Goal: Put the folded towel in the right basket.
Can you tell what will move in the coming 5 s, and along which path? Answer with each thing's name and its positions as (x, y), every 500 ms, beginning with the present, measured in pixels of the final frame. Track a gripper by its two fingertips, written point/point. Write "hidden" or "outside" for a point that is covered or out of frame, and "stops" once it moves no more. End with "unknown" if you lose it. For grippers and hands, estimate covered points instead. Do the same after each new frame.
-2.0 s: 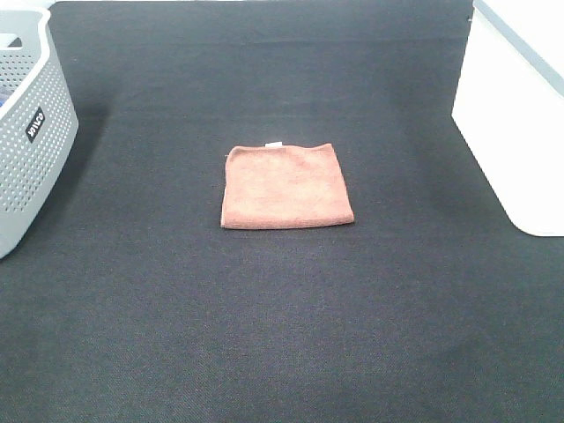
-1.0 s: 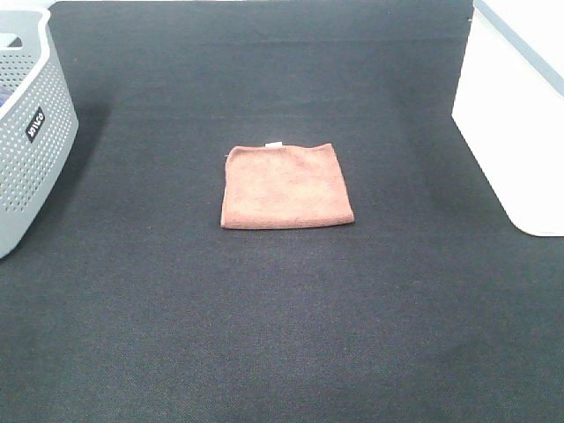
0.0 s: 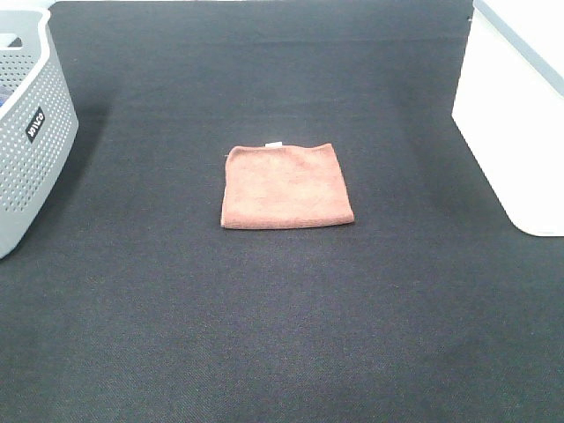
black robot gripper: outside outside outside outside outside outside (382, 83)/(446, 86) (356, 122)/(412, 126) (325, 167)/(372, 173) (318, 176)/(362, 184) (318, 181)/(344, 185)

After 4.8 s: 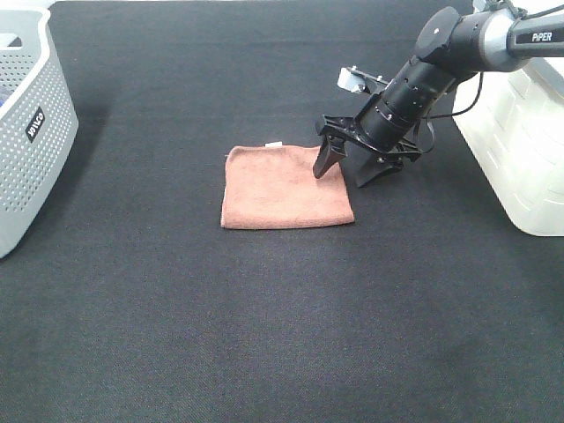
folded orange towel: (286, 188) (287, 186) (303, 168) (388, 122) (472, 75) (551, 32) hidden hidden hidden hidden hidden
black robot gripper: (316, 177)/(359, 186) (320, 183)/(324, 181) (323, 133)/(327, 131) outside outside outside outside outside outside outside outside

